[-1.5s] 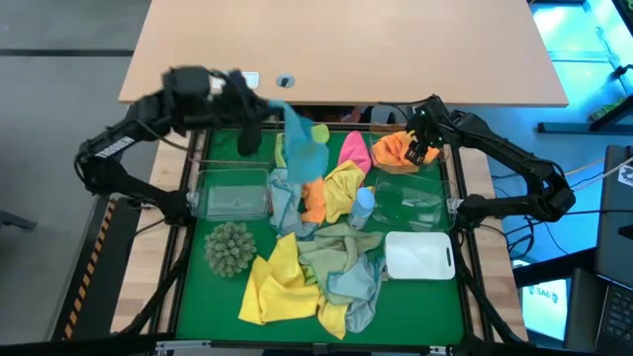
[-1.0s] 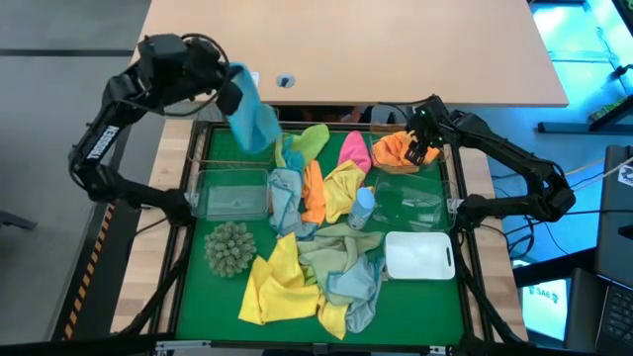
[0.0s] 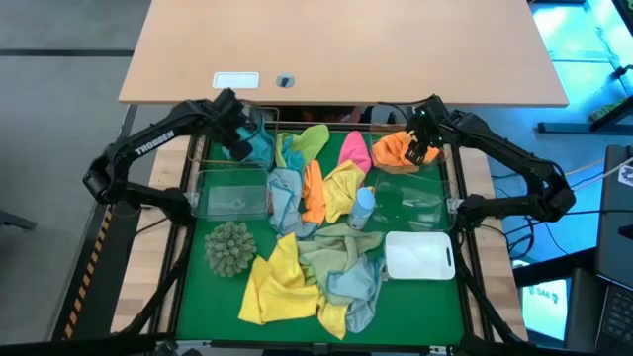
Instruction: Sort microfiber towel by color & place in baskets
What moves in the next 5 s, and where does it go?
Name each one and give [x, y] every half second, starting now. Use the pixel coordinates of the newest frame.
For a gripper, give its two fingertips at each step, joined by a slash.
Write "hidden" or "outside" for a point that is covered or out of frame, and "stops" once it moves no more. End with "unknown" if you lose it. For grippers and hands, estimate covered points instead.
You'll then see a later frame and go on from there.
robot's left gripper: [237, 143]/[237, 143] [230, 146]/[230, 146] [230, 138]/[235, 143] [230, 138]/[235, 144] [233, 127]/[239, 132] [270, 120]/[274, 126] [302, 131]/[304, 138] [332, 141]/[333, 149] [338, 161]/[339, 167] [344, 171]/[345, 178] [344, 177]/[345, 184]
robot's right gripper: [411, 144]/[419, 134] [411, 142]/[418, 131] [411, 133]/[419, 122] [390, 131]/[394, 120] stops

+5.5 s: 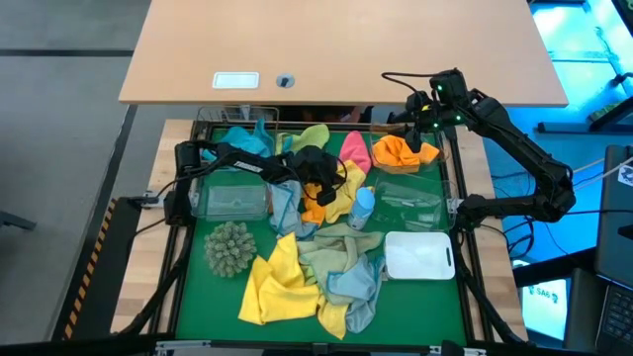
pale yellow towel: [341, 190] [334, 167] [304, 156] [262, 163] [228, 186] [223, 185] [230, 183] [224, 191] [225, 196] stops
robot's left gripper: [346, 181]/[346, 181] [342, 157]/[342, 157] [301, 131]/[301, 131] [254, 142]/[254, 142] [222, 168]/[222, 168] [220, 169]/[220, 169] [230, 157]/[230, 157] [217, 176]/[217, 176] [217, 177]/[219, 180] [224, 171]/[228, 177] [257, 155]/[261, 162]

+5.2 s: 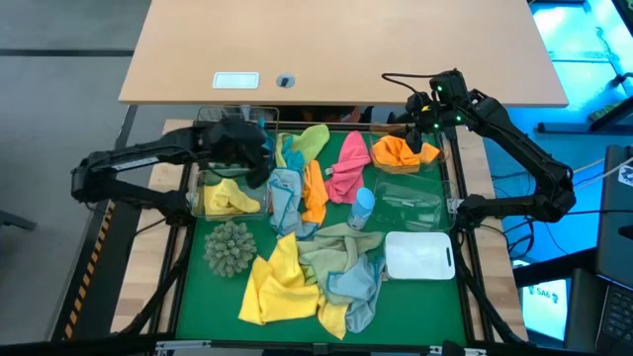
robot's left gripper: [273, 154]/[276, 161] [306, 156]/[309, 164] [324, 164]/[327, 171] [330, 172]/[332, 178] [334, 180]/[337, 186] [336, 180]/[338, 184] [340, 165]/[340, 165] [344, 146]/[344, 146] [347, 150]/[347, 150] [348, 151]/[348, 151] [346, 141]/[346, 145]
robot's right gripper: [390, 134]/[393, 123] [390, 134]/[393, 123] [390, 134]/[393, 123] [390, 134]/[393, 123] [390, 134]/[393, 123] [390, 134]/[393, 123] [387, 142]/[389, 132] [364, 142]/[366, 129] [341, 155]/[342, 141] [337, 155]/[337, 147] [345, 147]/[345, 146]

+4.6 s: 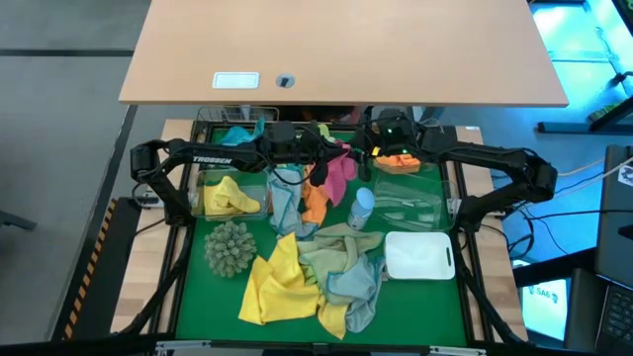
pink towel: [337, 172] [348, 164] [379, 152] [404, 176] [410, 205] [413, 231] [420, 248] [423, 255] [430, 252] [422, 253] [418, 254]
robot's right gripper: [337, 153]/[337, 149] [349, 145]/[349, 144] [385, 132]/[385, 132] [414, 159]/[414, 159] [414, 201]/[414, 201] [419, 224]/[419, 224] [433, 251]/[433, 251] [439, 265]/[439, 265] [440, 248]/[440, 248] [424, 243]/[424, 243] [419, 250]/[419, 250]

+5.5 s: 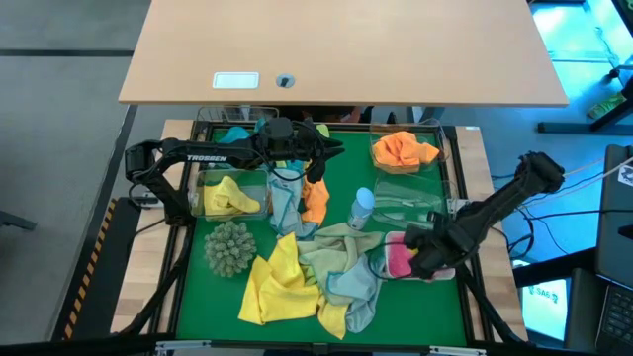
light blue towel: [288, 204] [288, 204] [288, 204] [288, 204] [288, 204] [288, 204] [288, 204] [288, 204] [288, 205] [292, 200] [300, 190]
robot's left gripper: [342, 144]/[344, 150] [342, 144]/[344, 150] [342, 144]/[344, 150] [341, 144]/[342, 150] [340, 154]/[340, 160] [322, 173]/[322, 178] [303, 183]/[303, 193] [289, 182]/[290, 195] [289, 189]/[290, 198] [289, 191]/[289, 191] [298, 162]/[298, 162]
robot's right gripper: [417, 246]/[417, 246] [424, 250]/[425, 249] [423, 252]/[425, 243] [435, 263]/[436, 249] [434, 248]/[434, 233] [412, 220]/[413, 203] [409, 214]/[410, 197] [403, 217]/[403, 200] [402, 219]/[402, 202] [393, 225]/[393, 208] [387, 234]/[387, 217]

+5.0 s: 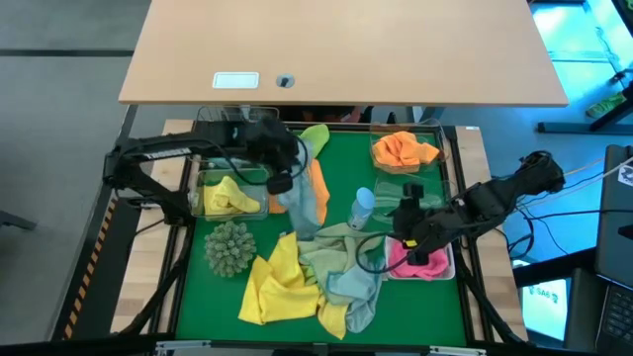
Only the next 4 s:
light blue towel: [300, 190] [299, 133] [266, 101] [240, 97] [228, 118] [231, 126] [234, 138] stops
robot's left gripper: [298, 162]/[298, 162] [283, 107]/[283, 107] [248, 68]/[248, 68] [207, 68]/[207, 68] [203, 87]/[203, 87] [220, 98]/[220, 98] [238, 132]/[238, 132] [235, 139]/[237, 141] [234, 136]/[241, 142]
robot's right gripper: [387, 234]/[387, 217] [380, 241]/[379, 224] [379, 244]/[378, 227] [379, 244]/[378, 227] [379, 244]/[378, 227] [379, 244]/[378, 227] [379, 244]/[378, 227] [379, 246]/[378, 229] [373, 284]/[369, 267]

